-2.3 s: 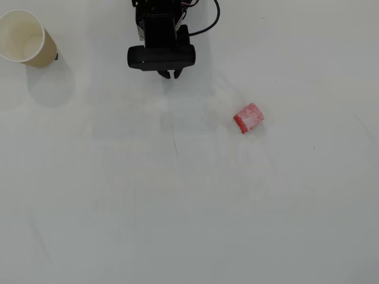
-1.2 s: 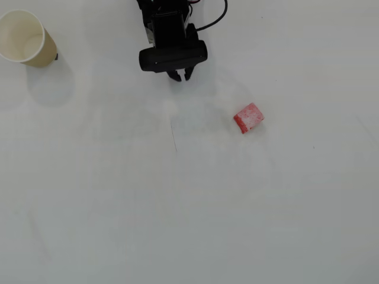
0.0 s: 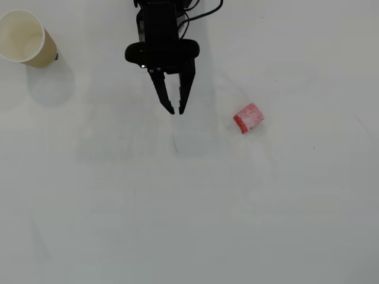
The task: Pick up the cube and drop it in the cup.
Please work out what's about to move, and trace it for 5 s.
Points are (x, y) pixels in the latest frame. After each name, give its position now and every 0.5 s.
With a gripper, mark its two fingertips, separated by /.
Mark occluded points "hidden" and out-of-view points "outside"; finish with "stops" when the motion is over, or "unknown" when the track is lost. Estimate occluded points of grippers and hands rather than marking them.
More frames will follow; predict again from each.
gripper: (179, 116)/(177, 116) (190, 116)/(188, 116) (221, 103)/(219, 104) (234, 89)/(233, 91) (240, 86)/(215, 105) (239, 87)/(214, 106) (245, 92)/(220, 112) (256, 98)/(232, 119) (263, 104)/(239, 125) (268, 112)/(245, 133) (262, 113)/(239, 133)

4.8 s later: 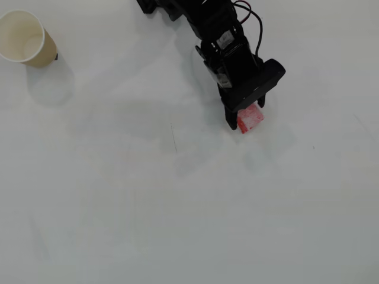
red and white cube: (249, 118) (249, 118) (248, 120) (249, 120) (250, 120) (248, 121) (233, 127) (184, 130) (124, 123) (72, 101) (38, 74)
gripper: (265, 112)/(243, 133) (260, 113)/(238, 132) (264, 122)/(241, 141) (263, 121)/(240, 141) (264, 122)/(253, 132) (264, 123)/(253, 132) (248, 133)/(234, 141) (197, 139)/(180, 142) (128, 137)/(111, 134) (74, 117)/(57, 109) (36, 88)/(22, 75)

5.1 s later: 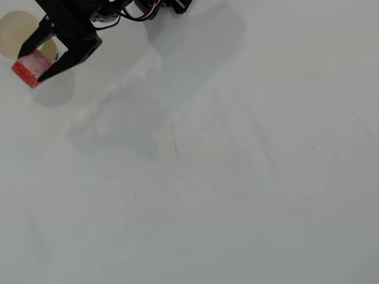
red and white cube: (32, 68) (17, 49) (21, 39) (23, 37) (13, 32) (21, 31) (22, 31) (23, 29) (23, 28) (24, 31) (29, 43)
gripper: (30, 82)/(16, 69) (10, 62)/outside (14, 53)/(3, 38) (15, 51)/(4, 37) (5, 45)/outside (15, 44)/(4, 29) (15, 44)/(4, 29) (16, 41)/(6, 26) (16, 41)/(6, 26) (16, 41)/outside (19, 42)/outside

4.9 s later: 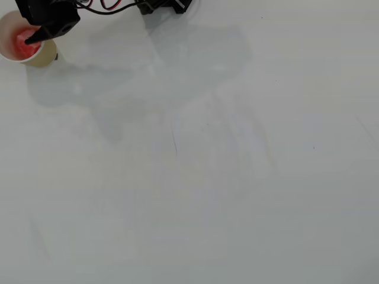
gripper: (19, 42)/outside (15, 44)/outside (16, 51)/(16, 51) (49, 92)/(49, 92) (130, 112)/(130, 112) (161, 90)/(161, 90) (169, 84)/(169, 84) (170, 84)/(170, 84) (170, 84)/(170, 84) (175, 83)/(175, 83) (174, 83)/(174, 83)

